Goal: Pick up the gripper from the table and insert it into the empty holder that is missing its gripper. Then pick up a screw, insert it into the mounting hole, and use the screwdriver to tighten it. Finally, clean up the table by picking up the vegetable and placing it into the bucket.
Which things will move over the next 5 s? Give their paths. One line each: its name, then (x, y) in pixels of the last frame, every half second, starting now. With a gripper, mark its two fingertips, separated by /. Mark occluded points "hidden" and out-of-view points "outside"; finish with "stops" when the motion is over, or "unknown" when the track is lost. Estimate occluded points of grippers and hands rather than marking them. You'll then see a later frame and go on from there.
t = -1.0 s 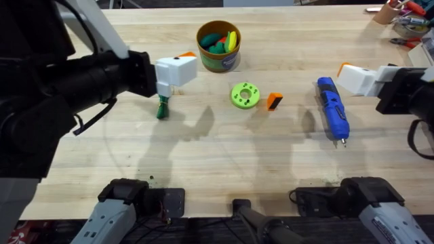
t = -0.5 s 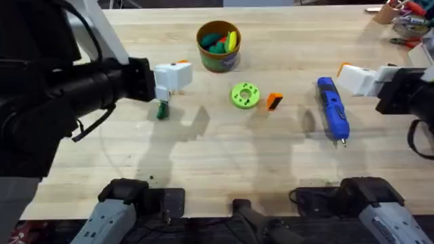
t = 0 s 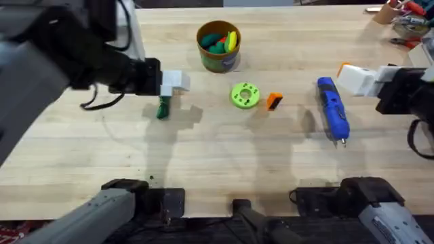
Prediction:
left gripper: (183, 83)/(122, 77) (179, 96)/(126, 87) (177, 99)/(129, 88) (175, 101)/(132, 90) (170, 102)/(130, 89) (153, 85)/(92, 77) (149, 81)/(75, 74) (167, 78)/(90, 73) (172, 75)/(93, 72) (166, 37)/(87, 46) (161, 17)/(81, 33)

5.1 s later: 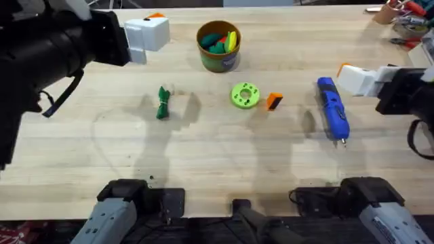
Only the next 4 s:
left gripper: (160, 14)/(80, 30) (150, 17)/(71, 38) (161, 43)/(73, 42) (183, 61)/(93, 46) (201, 89)/(122, 58) (218, 122)/(157, 77) (225, 144)/(177, 91) (227, 160)/(188, 104) (227, 155)/(187, 103)

